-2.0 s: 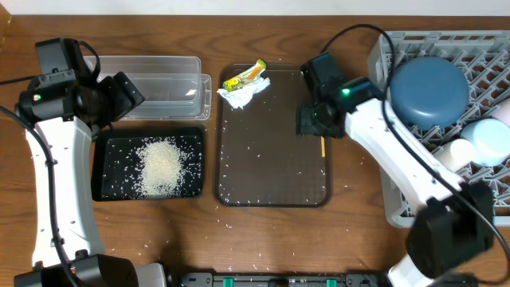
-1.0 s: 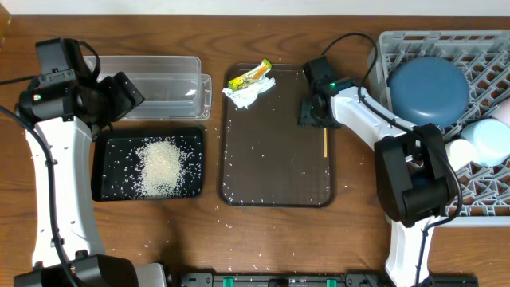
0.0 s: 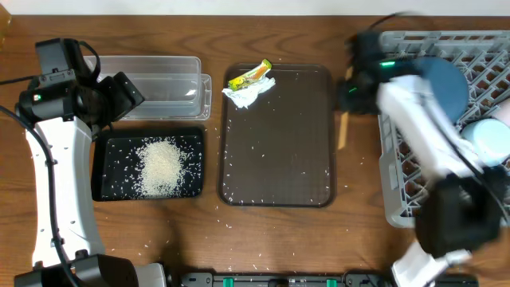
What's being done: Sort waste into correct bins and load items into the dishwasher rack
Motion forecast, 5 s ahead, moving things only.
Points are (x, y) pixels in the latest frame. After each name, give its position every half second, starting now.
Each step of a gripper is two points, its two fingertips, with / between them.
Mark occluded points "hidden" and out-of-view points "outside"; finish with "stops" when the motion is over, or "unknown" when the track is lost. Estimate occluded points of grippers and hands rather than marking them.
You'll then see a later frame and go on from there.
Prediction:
wooden chopstick: (346, 102) (387, 104) (390, 110) (355, 120) (350, 124) stops
robot's right gripper: (350, 102)/(350, 102) (411, 103)/(411, 103) (404, 110)/(415, 111) (389, 112)/(402, 113) (339, 114)/(357, 114) (329, 115)/(352, 118) (318, 118)/(342, 121) (332, 115)/(354, 117) (340, 117)/(359, 118) (342, 115)/(357, 116) (343, 121)/(355, 121)

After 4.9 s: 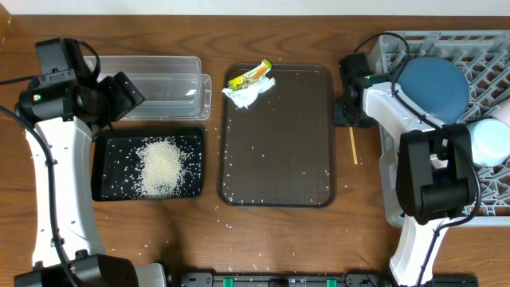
wooden chopstick: (350, 124) (349, 127) (369, 107) (391, 93) (404, 103) hidden hidden hidden hidden hidden hidden
robot's right gripper: (342, 120)/(356, 121) (349, 126)/(349, 126) (363, 92)/(363, 92) (406, 91)/(406, 91) (407, 101)/(407, 101) (391, 110)/(413, 112) (379, 106)/(398, 111) (312, 107)/(347, 106) (272, 98)/(306, 94) (258, 95)/(294, 89) (329, 82)/(369, 87)

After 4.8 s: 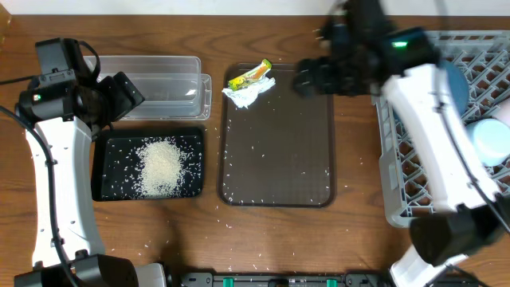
robot's left gripper: (104, 120)/(136, 95) (104, 120)/(136, 95) (104, 120)/(136, 95) (104, 120)/(136, 95) (104, 120)/(136, 95) (166, 126)/(195, 105) (237, 133)/(276, 137) (257, 59)/(296, 73) (246, 72)/(278, 85) (246, 84)/(269, 93) (249, 88)/(270, 96)
robot's right gripper: (298, 85)/(337, 85) (318, 69)/(356, 74) (253, 74)/(287, 76) (266, 70)/(303, 74) (365, 68)/(399, 88) (372, 69)/(406, 90) stops

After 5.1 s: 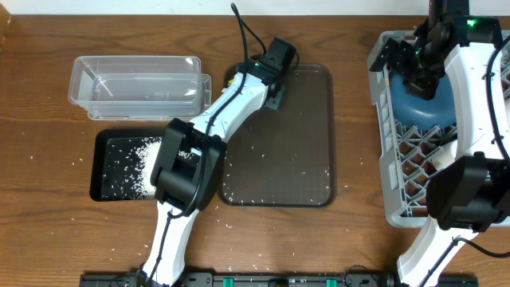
crumpled white napkin: hidden hidden hidden (256, 87) (217, 46) hidden hidden (156, 91) stops
robot's left gripper: (248, 88)/(270, 96) (243, 91)/(262, 98) (256, 108)/(257, 108) (272, 90)/(273, 91) (218, 56)/(219, 56) (152, 54)/(154, 53) (147, 65)/(150, 64) (143, 78)/(158, 70) (175, 55)/(190, 47) (241, 60)/(261, 67) (242, 80)/(260, 91)

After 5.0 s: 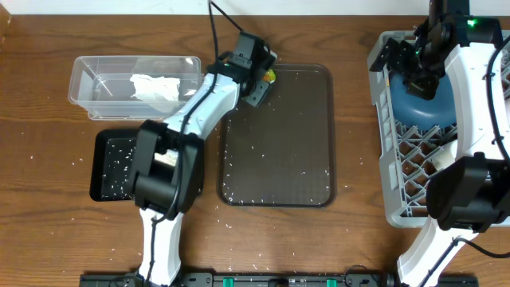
yellow-green snack wrapper: (253, 84) (253, 84) hidden hidden hidden (205, 64) (238, 80) (238, 80) hidden hidden hidden
robot's left gripper: (242, 80)/(260, 91) (244, 83)/(260, 97) (250, 85)/(257, 91) (253, 86)/(254, 87) (249, 53)/(250, 53) (185, 44)/(186, 43) (149, 52)/(150, 51) (214, 49)/(241, 38) (239, 60)/(270, 55) (243, 70)/(276, 72) (241, 75)/(271, 72)

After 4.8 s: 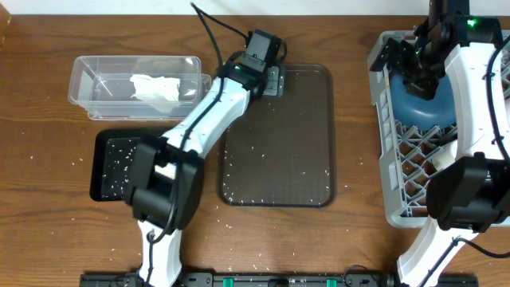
yellow-green snack wrapper: hidden (238, 80) (238, 80) (237, 79) (237, 79) (225, 57) (165, 57) hidden (175, 89) stops
robot's left gripper: (244, 75)/(274, 76) (238, 78)/(265, 66) (236, 86)/(258, 70) (232, 87)/(255, 71) (239, 84)/(246, 79) (237, 61)/(238, 60) (174, 62)/(175, 61) (142, 78)/(148, 65) (140, 89)/(153, 68) (103, 137)/(124, 105) (95, 189)/(121, 155)

